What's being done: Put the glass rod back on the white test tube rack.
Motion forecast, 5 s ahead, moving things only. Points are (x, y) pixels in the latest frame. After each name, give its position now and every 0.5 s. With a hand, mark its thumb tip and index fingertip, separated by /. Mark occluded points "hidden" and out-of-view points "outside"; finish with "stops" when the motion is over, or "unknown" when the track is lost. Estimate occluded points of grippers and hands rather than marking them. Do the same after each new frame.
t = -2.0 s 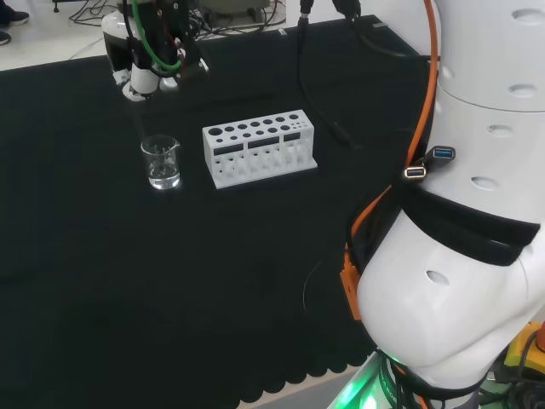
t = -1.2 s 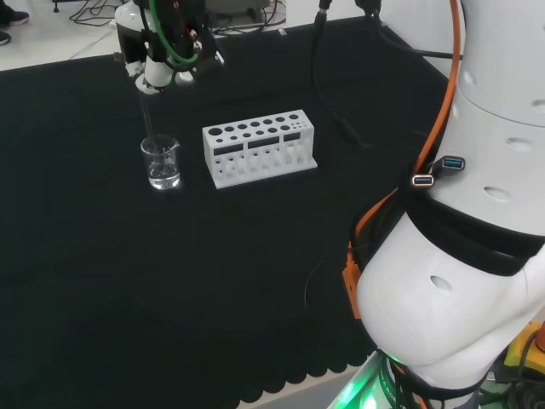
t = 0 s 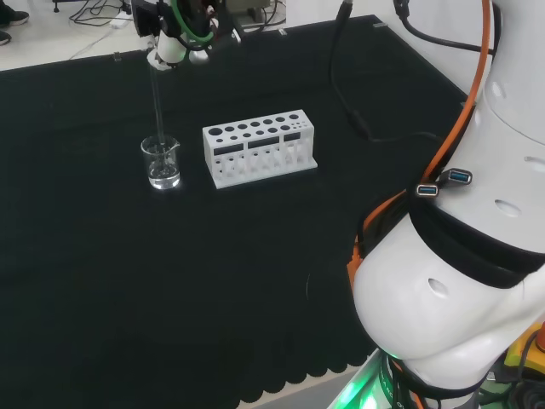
glass rod: (157, 100) (159, 86) (179, 76) (197, 73) (210, 74) (213, 73) (219, 77) (224, 80) (219, 83) (216, 83) (214, 83)
five-fingered robot hand: (152, 59)/(149, 45) (159, 46)/(155, 32) (179, 37)/(175, 23) (198, 34)/(195, 20) (210, 35)/(207, 22) (214, 35)/(212, 21) (221, 40)/(218, 26) (226, 43)/(223, 29) (220, 46)/(216, 32) (217, 47)/(214, 33) (215, 47)/(212, 34)

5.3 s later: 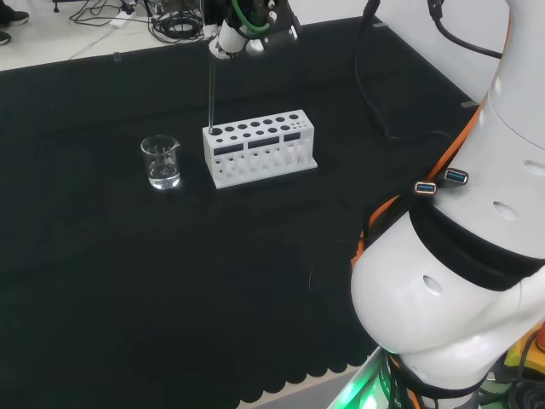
glass rod: (212, 84) (219, 84) (218, 86) (221, 88) (222, 90) (224, 92) (225, 94) (220, 101) (215, 108) (216, 113) (216, 119)
five-fingered robot hand: (214, 48)/(211, 34) (221, 49)/(219, 35) (221, 50)/(218, 37) (223, 52)/(221, 39) (226, 55)/(223, 42) (228, 57)/(225, 44) (228, 60)/(226, 48) (221, 69)/(218, 57) (215, 77)/(212, 65) (214, 82)/(211, 70) (213, 87)/(210, 76)

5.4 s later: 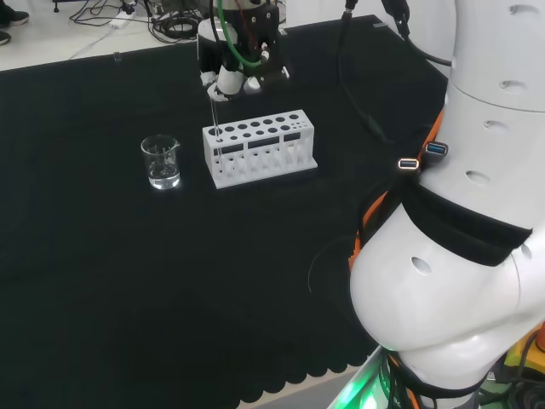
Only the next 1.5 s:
five-fingered robot hand: (212, 91)/(209, 80) (207, 86)/(202, 70) (211, 90)/(199, 62) (212, 84)/(200, 55)

